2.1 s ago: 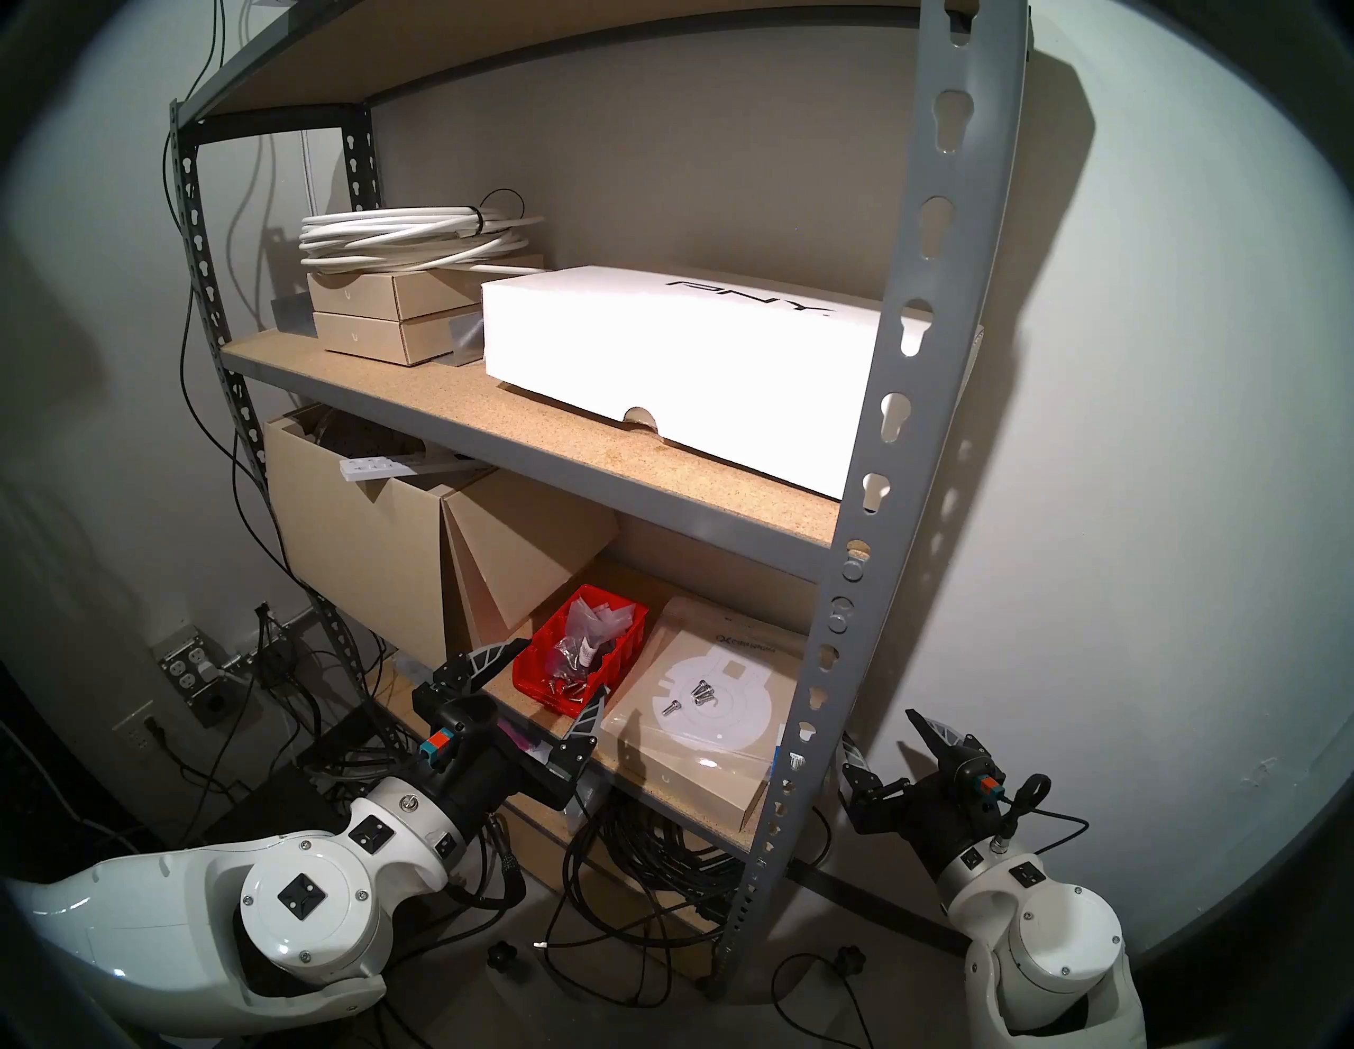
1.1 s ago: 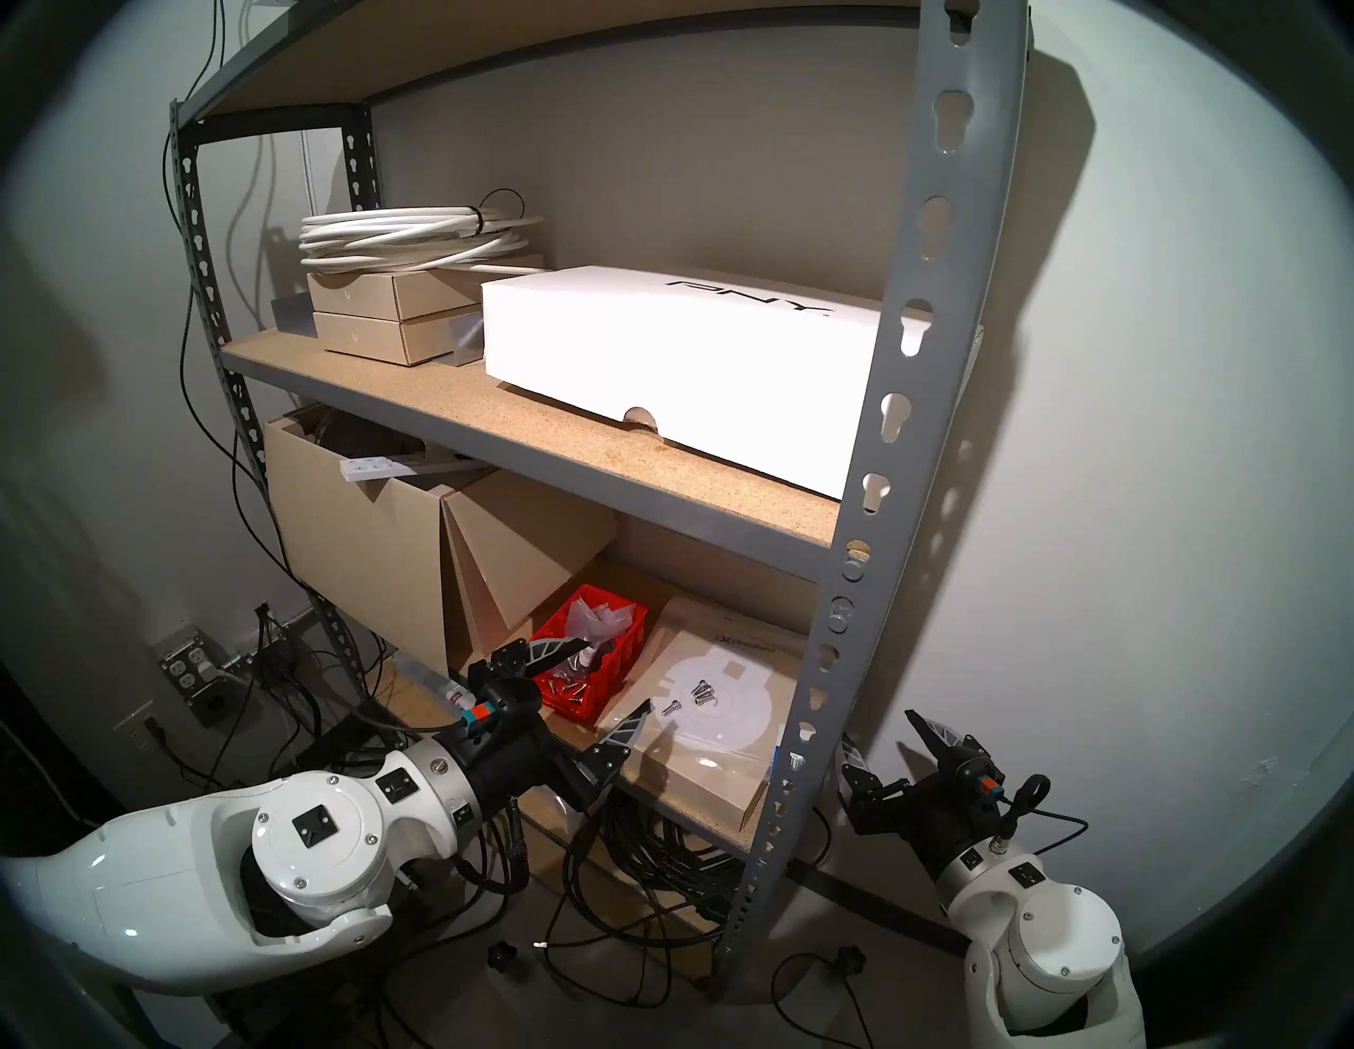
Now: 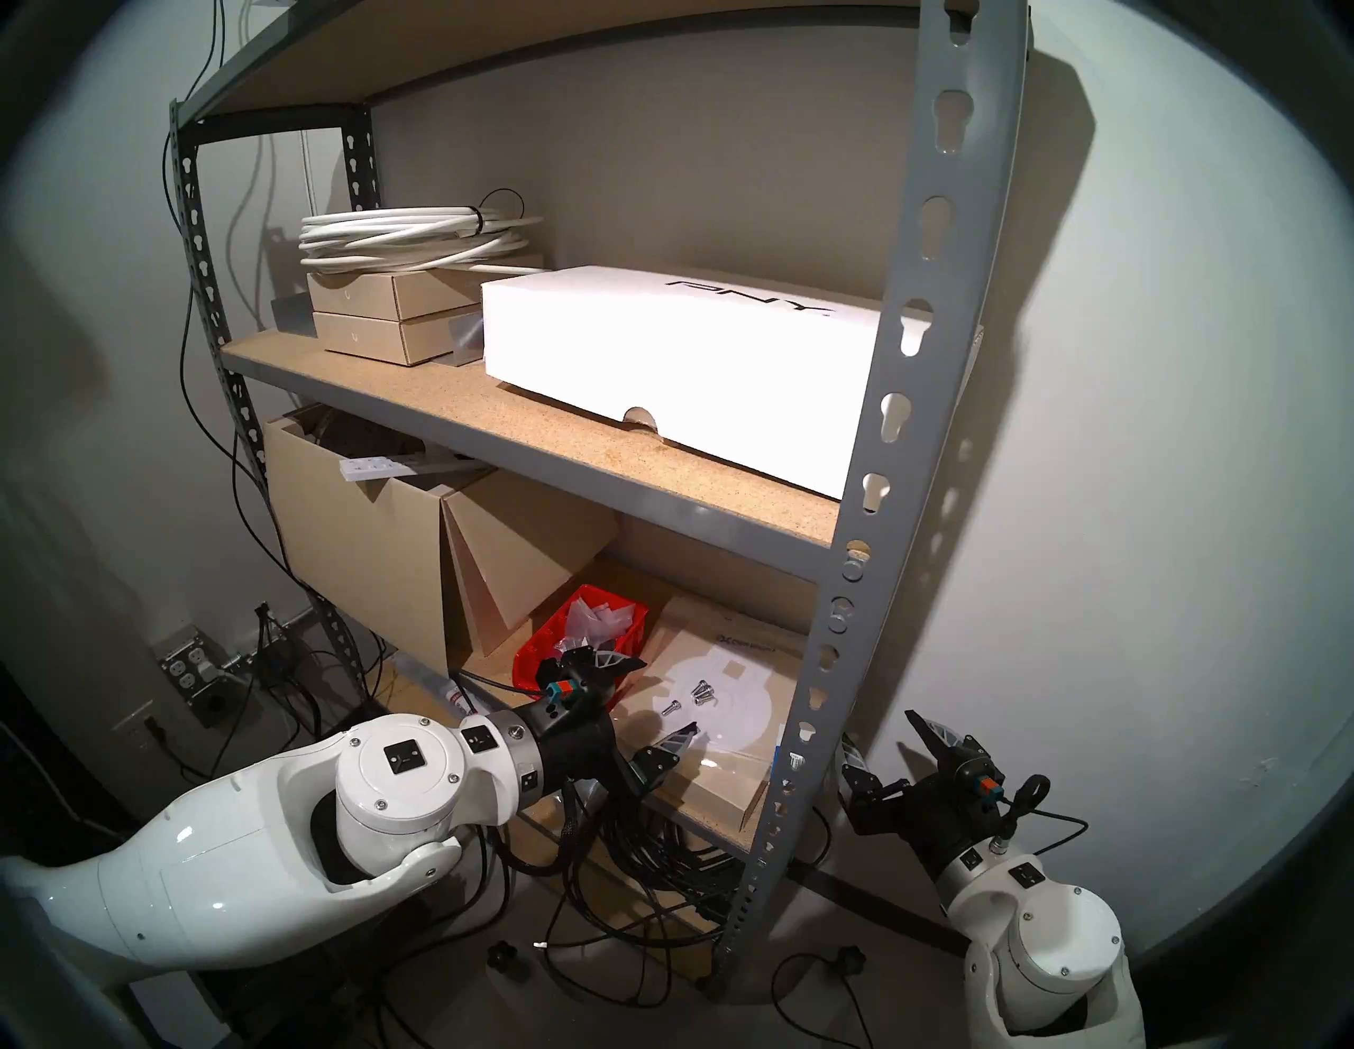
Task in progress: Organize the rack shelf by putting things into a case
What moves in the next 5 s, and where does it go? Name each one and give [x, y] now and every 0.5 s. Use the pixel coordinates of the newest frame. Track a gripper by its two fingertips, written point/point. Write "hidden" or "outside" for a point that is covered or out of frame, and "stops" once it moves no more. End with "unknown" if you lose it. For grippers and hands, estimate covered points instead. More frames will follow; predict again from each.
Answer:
robot's left gripper: [643, 664]/[692, 721] [647, 661]/[692, 713] [651, 669]/[689, 714] [650, 678]/[681, 716] [660, 678]/[684, 708] [669, 686]/[689, 710] [667, 688]/[683, 709] [667, 694]/[683, 714] [669, 696]/[678, 707] [665, 698]/[670, 704] [661, 690]/[666, 695]

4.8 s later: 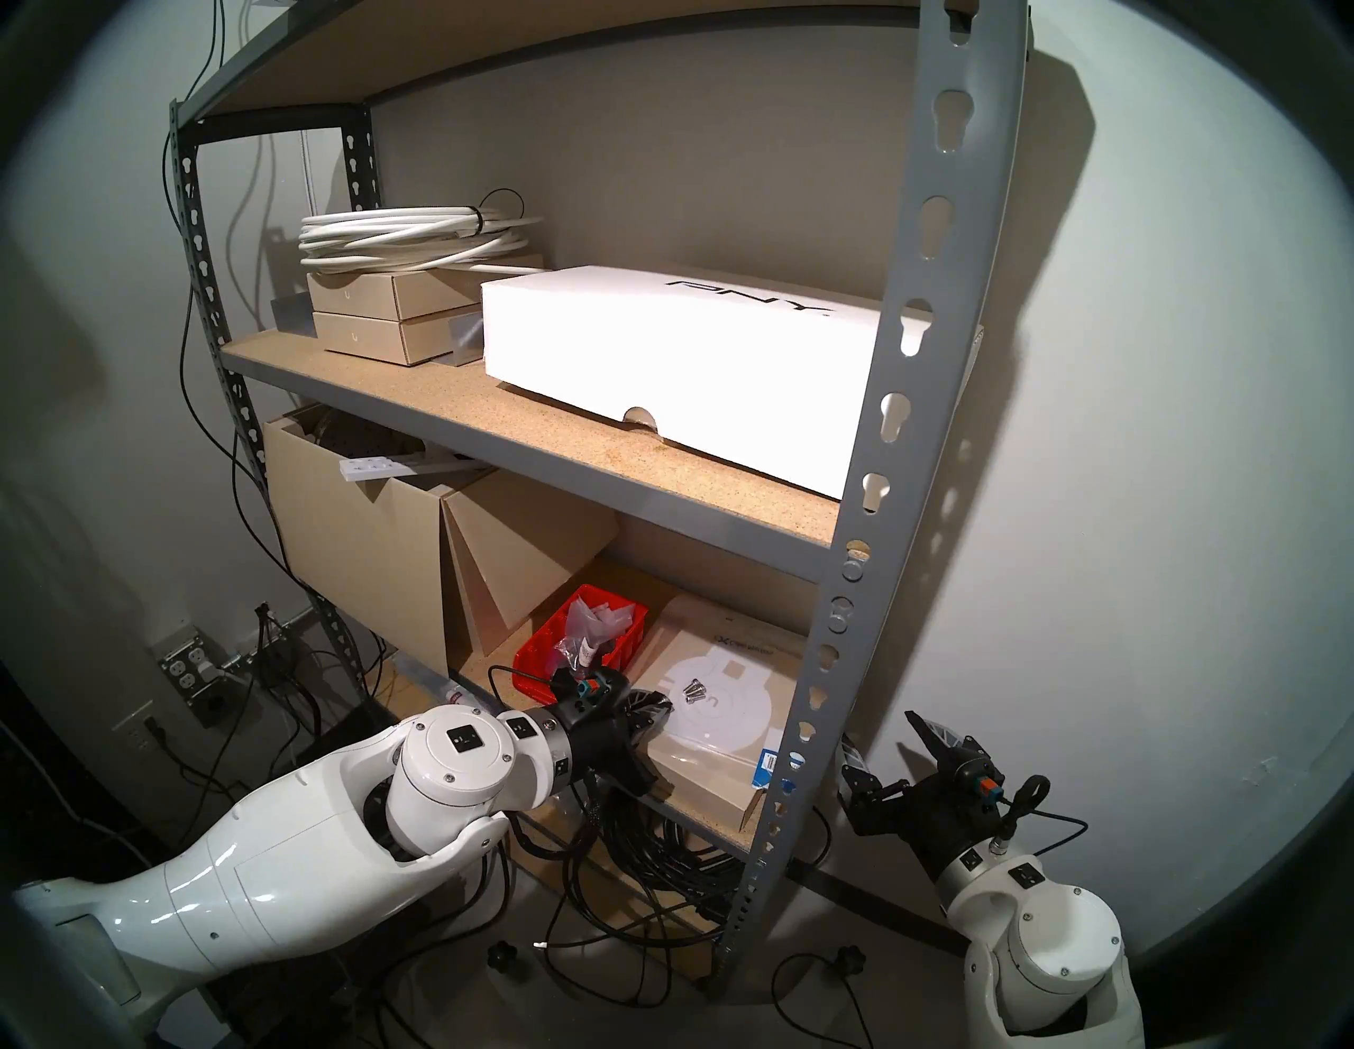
robot's left gripper: [661, 697]/[667, 703] [661, 678]/[666, 682] [650, 628]/[656, 633] [593, 611]/[598, 615] [567, 637]/[572, 641] [565, 655]/[570, 659] [568, 659]/[573, 663] [570, 661]/[575, 665] [573, 664]/[577, 668] [569, 663]/[577, 670] [562, 663]/[575, 675]

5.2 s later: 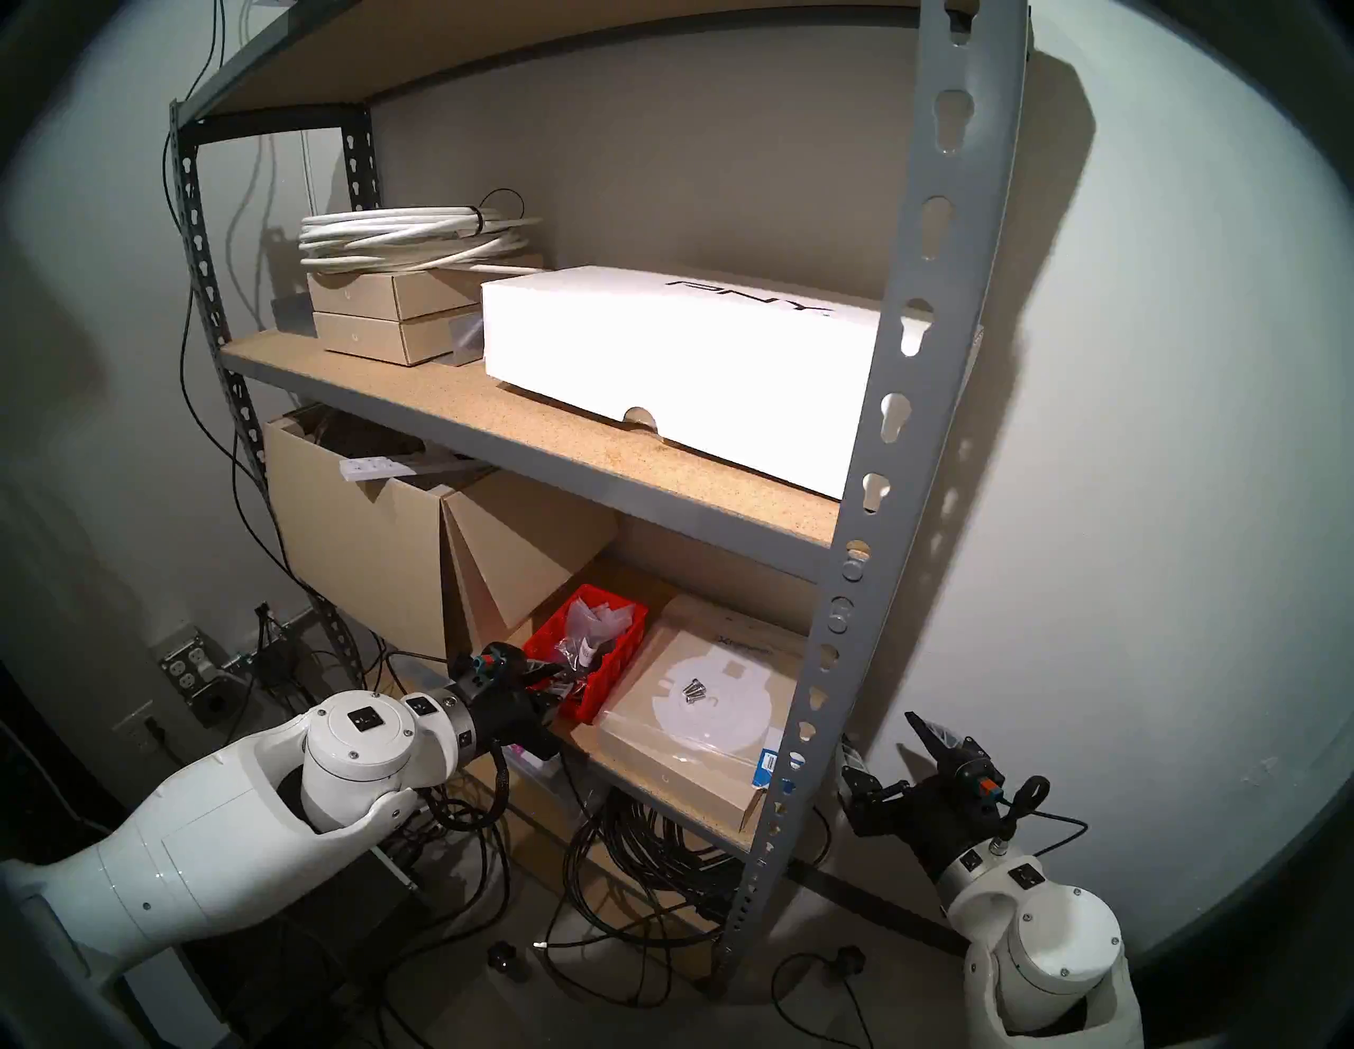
robot's left gripper: [557, 664]/[576, 679] [561, 650]/[572, 659] [585, 611]/[595, 620] [622, 651]/[632, 661] [650, 669]/[666, 686] [645, 654]/[693, 705] [646, 647]/[694, 698] [646, 646]/[695, 697] [656, 663]/[699, 717] [662, 674]/[692, 715] [665, 670]/[693, 710]

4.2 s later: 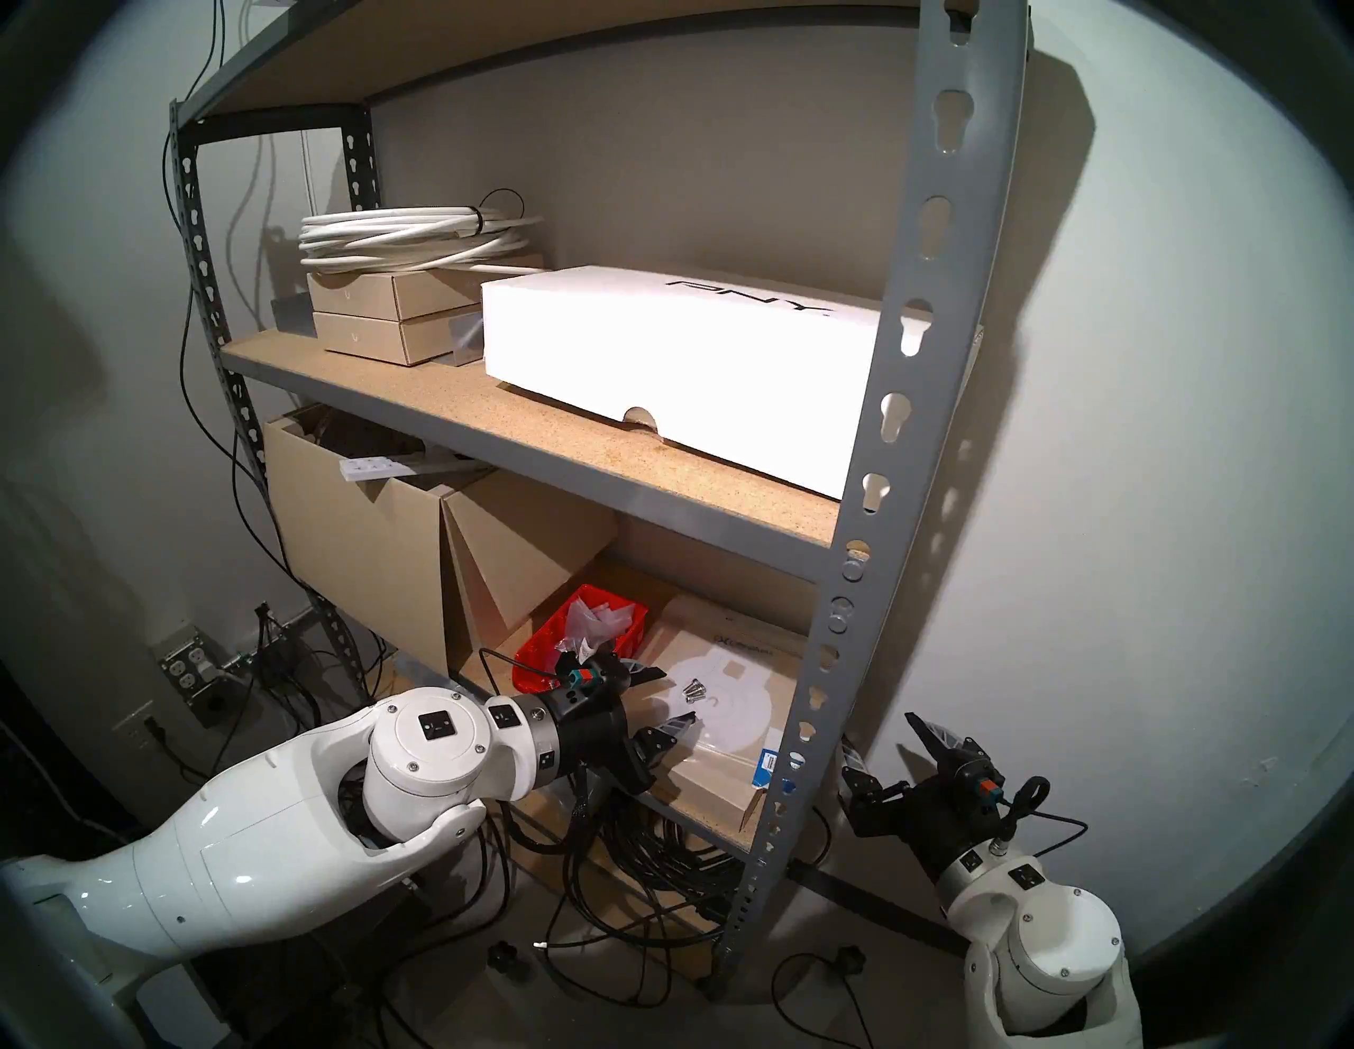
robot's left gripper: [662, 673]/[692, 712] [662, 674]/[691, 715] [670, 668]/[697, 708] [681, 676]/[699, 702] [674, 688]/[692, 716] [681, 690]/[699, 718] [683, 691]/[699, 716] [686, 692]/[702, 717] [684, 697]/[702, 724] [691, 690]/[709, 717] [677, 691]/[695, 718]

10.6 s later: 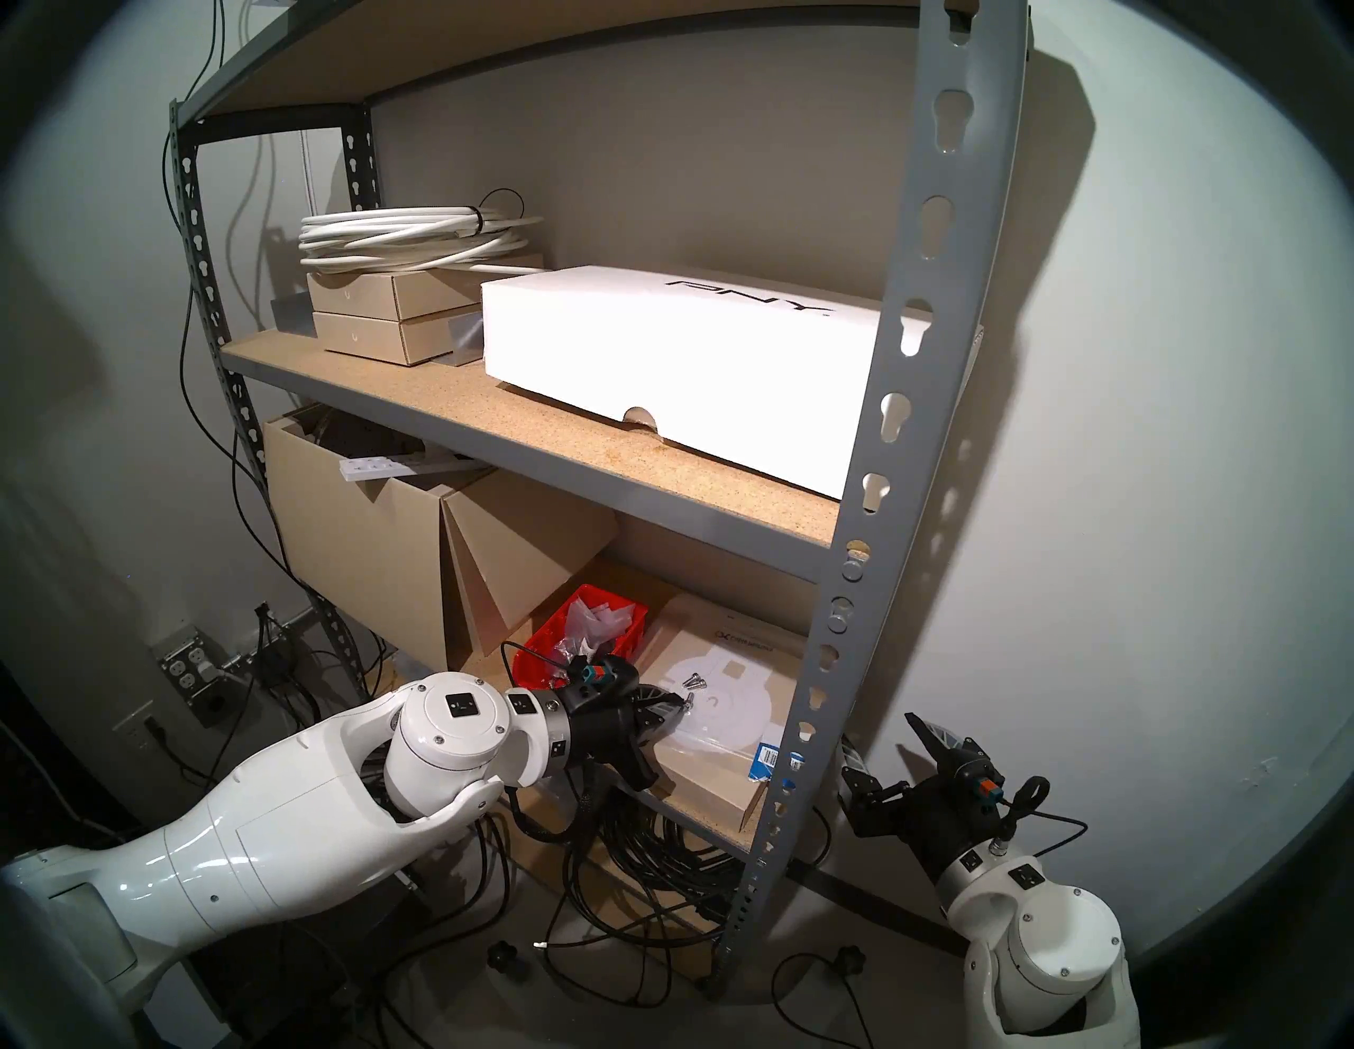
robot's left gripper: [677, 696]/[683, 704] [670, 690]/[680, 704] [677, 684]/[692, 705] [678, 692]/[694, 713] [680, 696]/[693, 715] [678, 695]/[691, 712] [667, 665]/[699, 709] [669, 660]/[697, 698] [687, 650]/[710, 683] [691, 653]/[714, 686] [690, 666]/[708, 692]

